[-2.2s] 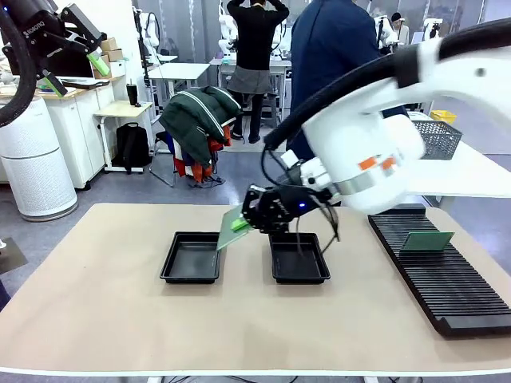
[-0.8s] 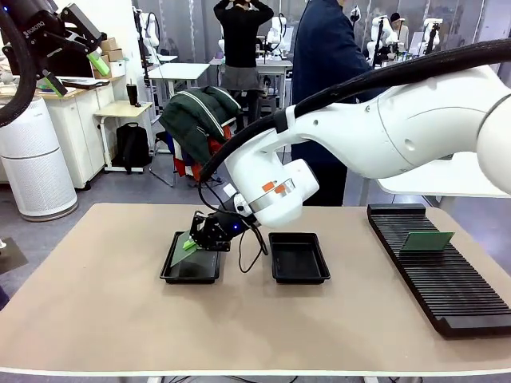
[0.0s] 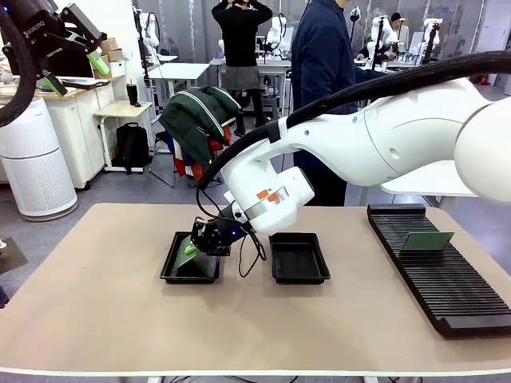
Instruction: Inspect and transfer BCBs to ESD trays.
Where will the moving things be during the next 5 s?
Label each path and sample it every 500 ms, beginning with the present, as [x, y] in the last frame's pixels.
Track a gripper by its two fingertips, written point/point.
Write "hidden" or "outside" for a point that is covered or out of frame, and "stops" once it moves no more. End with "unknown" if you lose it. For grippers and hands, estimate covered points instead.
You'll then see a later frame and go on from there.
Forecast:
green circuit board: [188, 252] [187, 258] [187, 258] [187, 259] [189, 261] [193, 262] stops
robot's right gripper: [187, 252]/[186, 252] [187, 257]/[186, 257] [187, 257]/[187, 257] [189, 261]/[185, 257] [191, 262]/[181, 255] [205, 256]/[188, 249] [227, 242]/[203, 239] [235, 234]/[200, 231] stops

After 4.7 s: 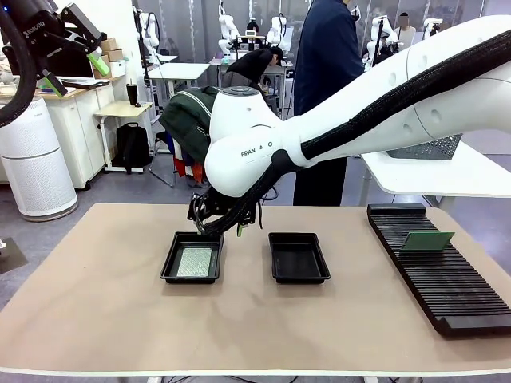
robot's left gripper: [106, 76]/[67, 94] [106, 76]/[67, 94] [117, 108]/[80, 124] [133, 159]/[96, 169] [157, 201]/[120, 208] [178, 217]/[140, 226] [189, 234]/[153, 242] [189, 241]/[155, 245] [183, 246]/[149, 248] [185, 253]/[153, 255] [184, 258]/[159, 259]
robot's right gripper: [236, 234]/[200, 231] [236, 234]/[200, 231] [236, 227]/[200, 221] [249, 216]/[217, 196] [255, 211]/[230, 182] [279, 218]/[253, 190] [274, 217]/[248, 189] stops

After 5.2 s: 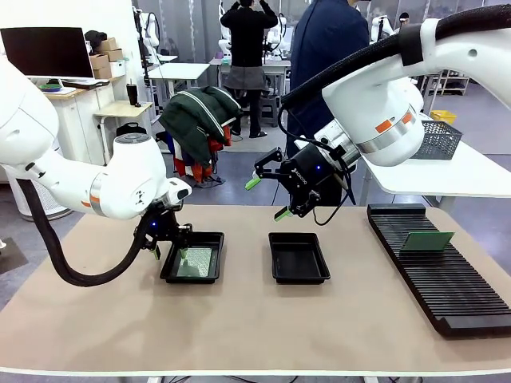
green circuit board: [194, 263] [194, 263] [194, 263] [193, 263] [193, 263] [193, 261] [188, 257] [174, 250] [139, 244] [105, 247] [99, 252]
black plastic tray: [192, 258] [192, 258] [192, 258] [192, 258] [192, 258] [192, 257] [186, 252] [170, 246] [136, 240] [101, 243] [96, 248]
robot's left gripper: [183, 258]/[161, 258] [178, 258]/[165, 258] [173, 258]/[171, 258] [174, 258]/[173, 258] [174, 258]/[173, 258] [174, 258]/[173, 258] [170, 250]/[169, 250] [156, 246]/[155, 247] [121, 241]/[120, 241] [83, 244]/[82, 244] [74, 254]/[73, 254]

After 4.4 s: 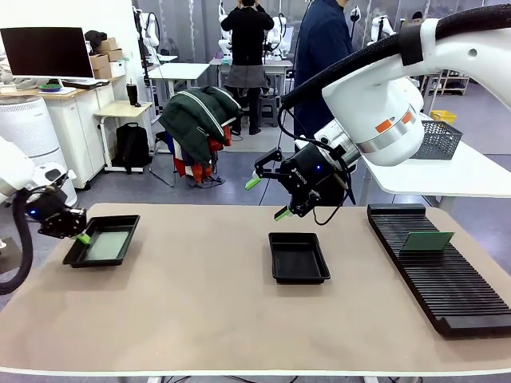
green circuit board: [106, 246] [100, 251] [94, 256] stops
black plastic tray: [102, 242] [97, 247] [92, 252] stops
robot's left gripper: [89, 242]/[88, 242] [74, 252]/[73, 253] [74, 255]/[73, 256] [76, 254]/[72, 256] [81, 245]/[65, 249] [82, 234]/[51, 239] [74, 219]/[39, 218] [77, 217]/[41, 213] stops

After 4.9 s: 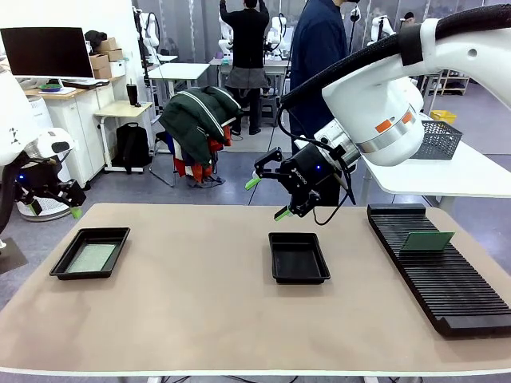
robot's right gripper: [274, 217]/[248, 188] [292, 213]/[263, 189] [391, 172]/[368, 170] [447, 135]/[458, 151] [480, 126]/outside [498, 125]/outside [495, 125]/outside [487, 137]/outside [464, 172]/[492, 196] [443, 192]/[465, 217] [433, 206]/[451, 230]

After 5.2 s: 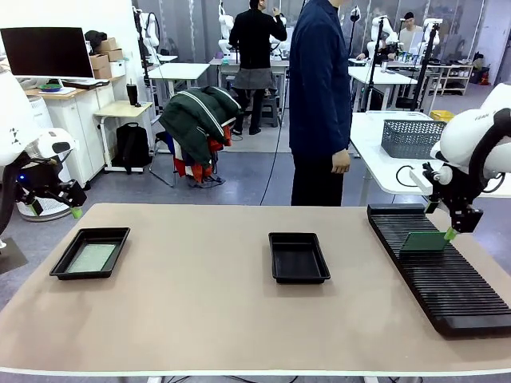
robot's right gripper: [430, 213]/[447, 237] [428, 222]/[444, 246] [423, 226]/[438, 249] [424, 229]/[437, 248] [424, 232]/[435, 248] [427, 236]/[435, 248] [428, 238]/[434, 247] [429, 240]/[433, 245] [430, 241]/[431, 243] stops

